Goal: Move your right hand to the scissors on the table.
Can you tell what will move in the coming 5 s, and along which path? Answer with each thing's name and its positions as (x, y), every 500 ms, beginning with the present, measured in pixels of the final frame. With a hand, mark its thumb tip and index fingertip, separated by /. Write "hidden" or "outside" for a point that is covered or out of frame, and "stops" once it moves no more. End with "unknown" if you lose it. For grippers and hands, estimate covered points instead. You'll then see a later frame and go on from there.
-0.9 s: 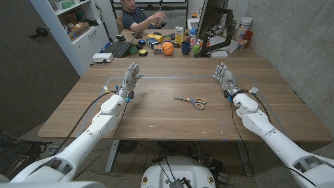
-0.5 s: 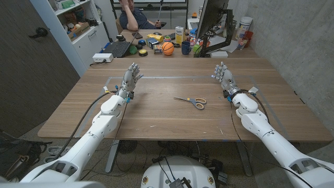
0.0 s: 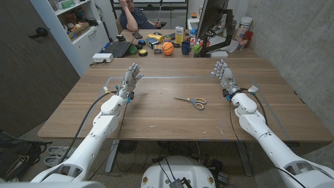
right robot hand: (211, 73)/(217, 62) (212, 66)/(215, 56) (212, 59)/(213, 50) (206, 55)/(207, 47) (194, 56)/(198, 47) (186, 63)/(190, 51) (180, 73)/(183, 60) (179, 81)/(183, 69) (179, 86)/(182, 76) (179, 93)/(181, 83) (182, 97)/(181, 87)

